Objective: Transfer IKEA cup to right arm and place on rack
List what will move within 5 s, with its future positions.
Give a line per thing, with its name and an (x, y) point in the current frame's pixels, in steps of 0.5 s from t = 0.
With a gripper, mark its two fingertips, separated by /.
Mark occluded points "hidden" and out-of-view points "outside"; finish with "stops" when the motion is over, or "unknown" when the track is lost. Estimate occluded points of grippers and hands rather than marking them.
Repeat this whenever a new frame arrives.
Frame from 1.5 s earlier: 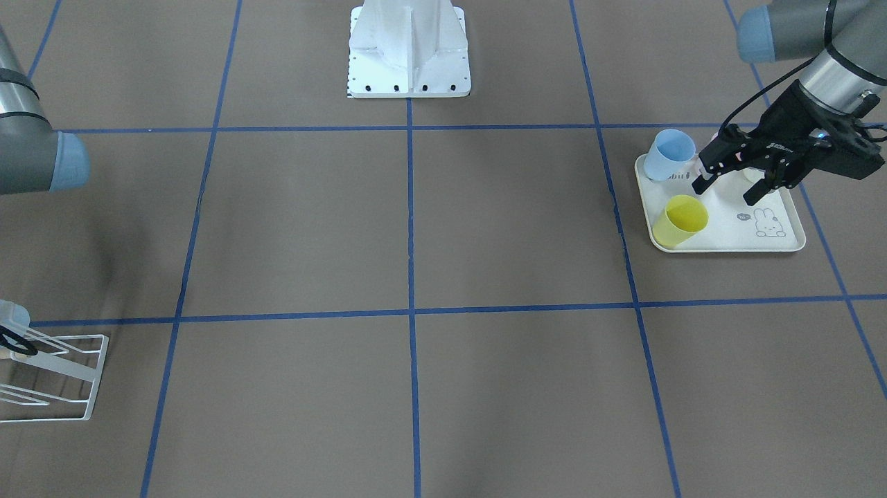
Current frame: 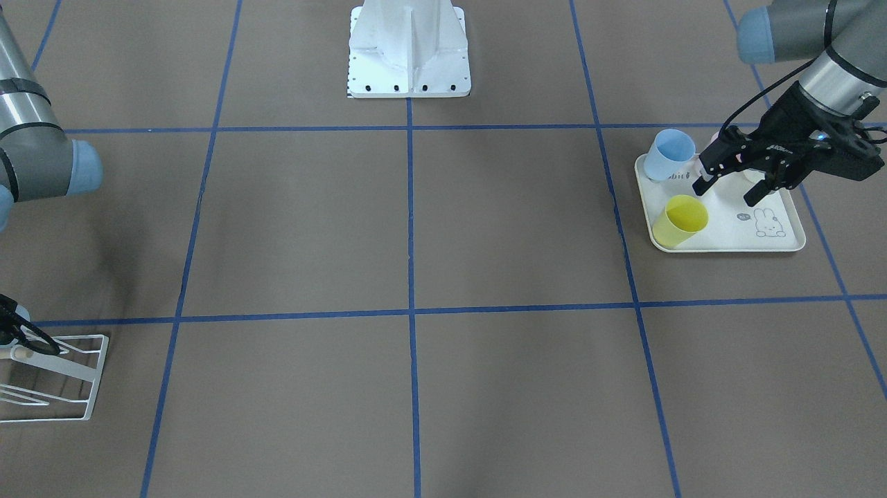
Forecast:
robot's left gripper: (746, 203)/(698, 192) (745, 203)/(697, 193) (745, 203)/(698, 193) (745, 203)/(697, 193) (745, 203)/(697, 193) (745, 203)/(697, 192) (744, 204)/(697, 193) (752, 205)/(703, 194) (795, 209)/(742, 196) (860, 208)/(799, 192) outside/(837, 172)
robot's right gripper: outside outside outside outside outside outside outside outside outside (70, 260)/outside (193, 223)/(123, 251)

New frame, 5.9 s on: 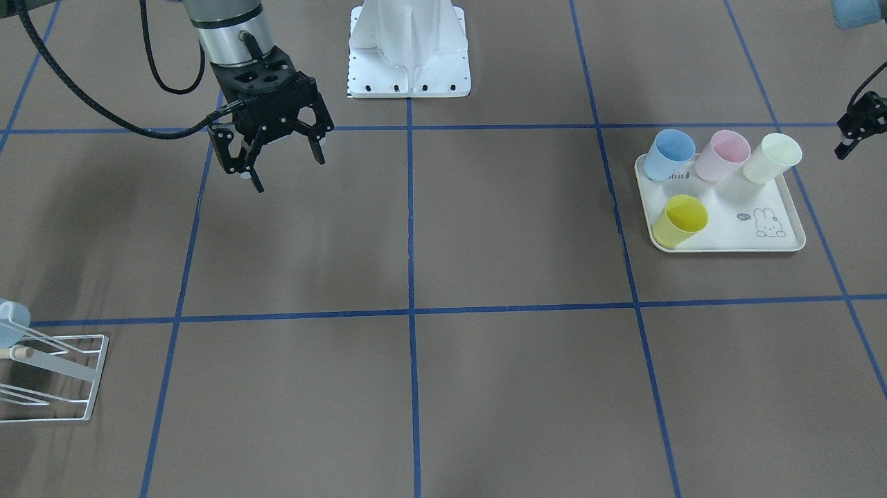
cream white cup: (771, 158) (771, 158) (771, 158) (771, 158) (771, 158) (771, 158) (766, 156) (762, 159) (762, 171) (762, 183) (703, 169)
robot's left gripper: outside/(843, 156) (874, 152)/(821, 148) (849, 164)/(801, 160) (835, 154)/(791, 147) (826, 151)/(792, 145) (814, 158)/(793, 154) (797, 155)/(795, 155) (792, 155)/(792, 155) (825, 168)/(824, 167) (826, 183)/(825, 182) (759, 165)/(758, 165)
robot's right gripper: (318, 163)/(263, 189) (332, 156)/(281, 182) (334, 156)/(283, 182) (334, 156)/(282, 183) (334, 157)/(283, 183) (333, 158)/(282, 184) (333, 159)/(282, 185) (333, 159)/(282, 185) (345, 158)/(295, 186) (386, 192)/(339, 227) (391, 221)/(339, 254)

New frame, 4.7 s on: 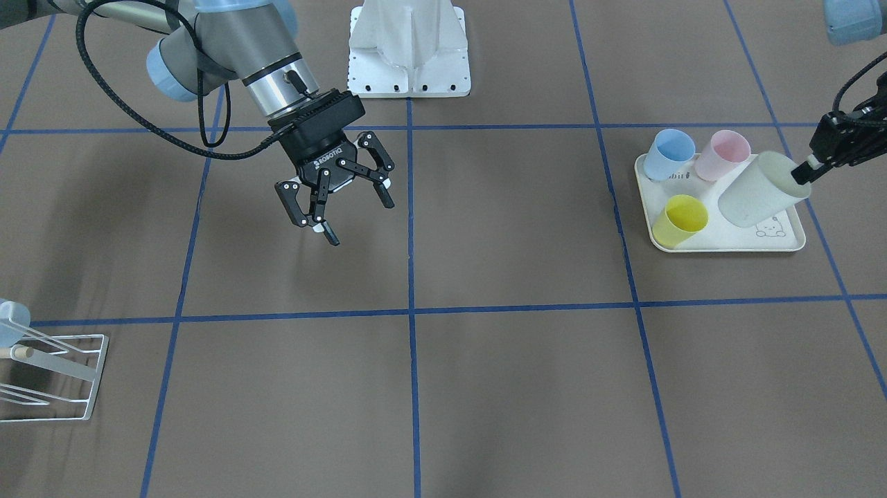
cream white cup: (762, 190) (644, 149) (584, 142) (531, 140) (482, 138) (476, 137) stops
robot's left gripper: (800, 180)/(799, 180) (688, 142)/(688, 142) (584, 116)/(583, 116) (535, 133)/(534, 132) (516, 134)/(515, 134) (510, 135)/(509, 135) (508, 136)/(507, 136) (501, 136)/(500, 136) stops
robot's right gripper: (388, 207)/(339, 242) (415, 223)/(368, 259) (445, 197)/(407, 235) (462, 172)/(430, 209) (471, 159)/(440, 196) (476, 149)/(447, 185) (479, 144)/(451, 179) (479, 144)/(451, 179) (480, 139)/(452, 174) stops

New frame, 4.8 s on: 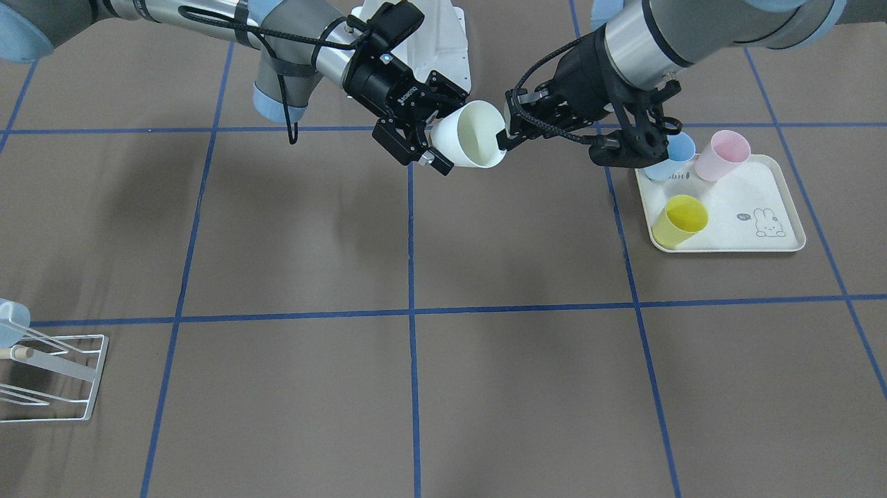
cream white cup: (468, 136) (471, 134) (468, 137) (449, 150) (377, 202) hidden hidden hidden hidden hidden hidden
robot's left gripper: (503, 143)/(502, 142) (502, 142)/(501, 142) (503, 141)/(496, 140) (549, 148)/(499, 138) (629, 199)/(577, 189) (746, 223)/(691, 211) (772, 220)/(718, 208) (786, 219)/(731, 205) stops
robot's right gripper: (481, 132)/(452, 167) (482, 139)/(459, 167) (479, 142)/(455, 169) (468, 155)/(444, 181) (416, 198)/(385, 222) (241, 256)/(203, 286) outside outside outside outside outside

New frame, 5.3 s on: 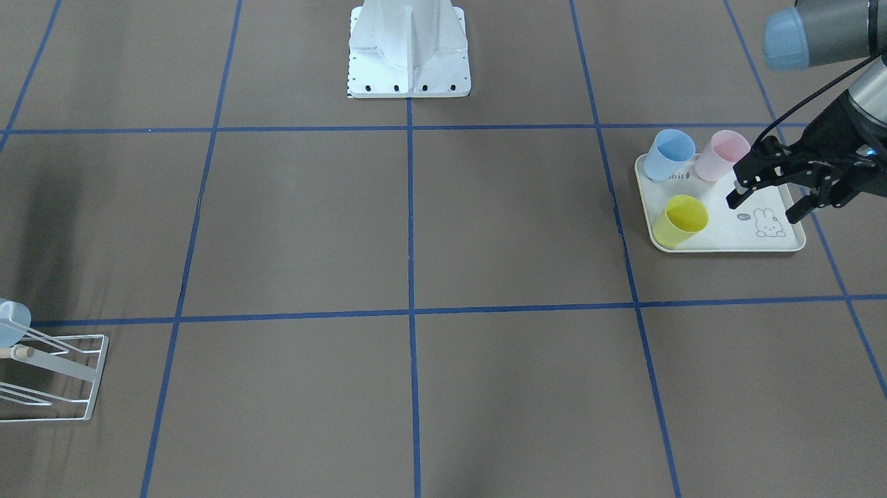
white wire rack: (47, 373) (50, 369) (54, 364) stops
light blue cup: (8, 322) (12, 316) (15, 310) (17, 307) stops

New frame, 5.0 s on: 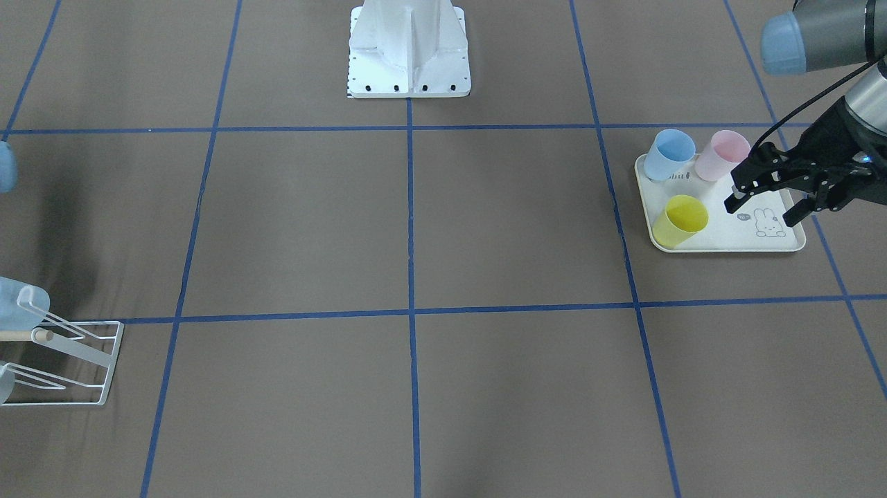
robot's left gripper: (785, 222)/(730, 209) (785, 223)/(730, 210) (785, 223)/(730, 210) (784, 223)/(729, 210) (784, 223)/(729, 210) (784, 223)/(729, 210) (787, 223)/(732, 210) (838, 224)/(778, 209) (882, 214)/(819, 205) (809, 204)/(757, 199) (743, 201)/(698, 198)
robot's right gripper: outside outside outside outside outside outside outside outside (9, 245)/outside (156, 209)/(90, 250) (213, 196)/(157, 239)

